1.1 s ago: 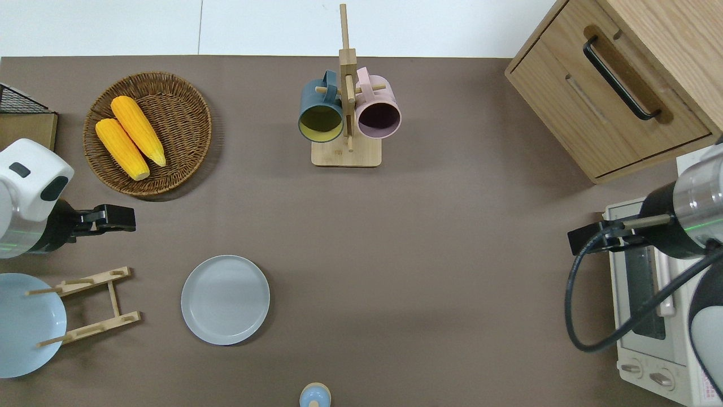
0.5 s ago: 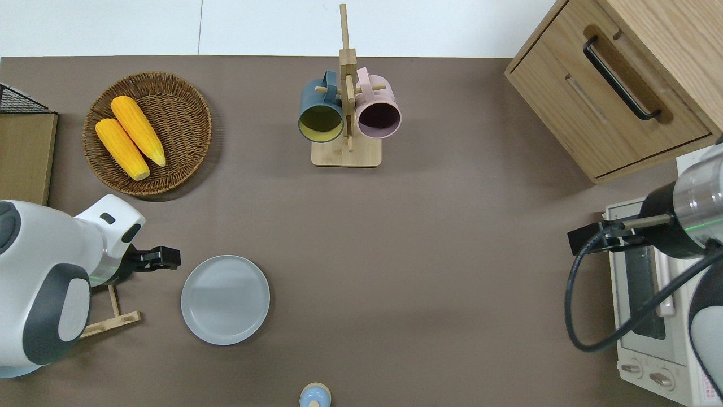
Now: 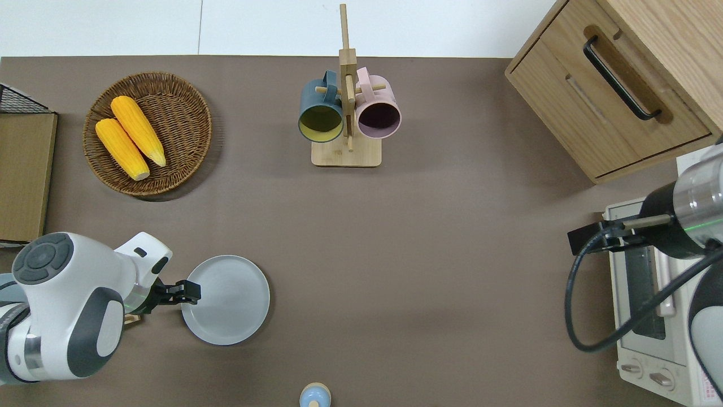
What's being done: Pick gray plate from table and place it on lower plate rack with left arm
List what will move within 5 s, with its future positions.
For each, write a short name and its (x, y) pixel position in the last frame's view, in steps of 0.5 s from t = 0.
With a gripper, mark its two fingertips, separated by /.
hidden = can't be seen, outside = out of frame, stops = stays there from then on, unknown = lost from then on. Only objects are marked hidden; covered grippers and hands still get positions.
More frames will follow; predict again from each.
gray plate: (225, 300) (225, 300) (215, 287) (204, 274) (160, 272) (91, 287) (69, 296) (67, 307) (75, 309) (82, 305) (82, 305)
robot's left gripper: (195, 300)/(152, 310) (197, 304)/(175, 310) (188, 307)/(186, 307) (172, 286)/(170, 286) (113, 287)/(112, 287) (37, 303)/(35, 303) (8, 313)/(6, 313) (14, 325)/(12, 325) (21, 327)/(19, 328) (39, 322)/(6, 333) (92, 290)/(34, 312)

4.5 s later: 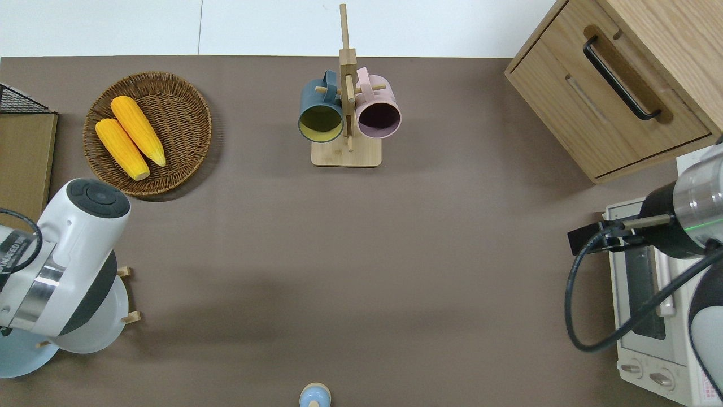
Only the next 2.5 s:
robot's left gripper: (39, 322)/(6, 333) (88, 293)/(33, 314) (132, 268)/(74, 293) (169, 252)/(110, 265) (170, 239)/(115, 240) (170, 237)/(117, 241)

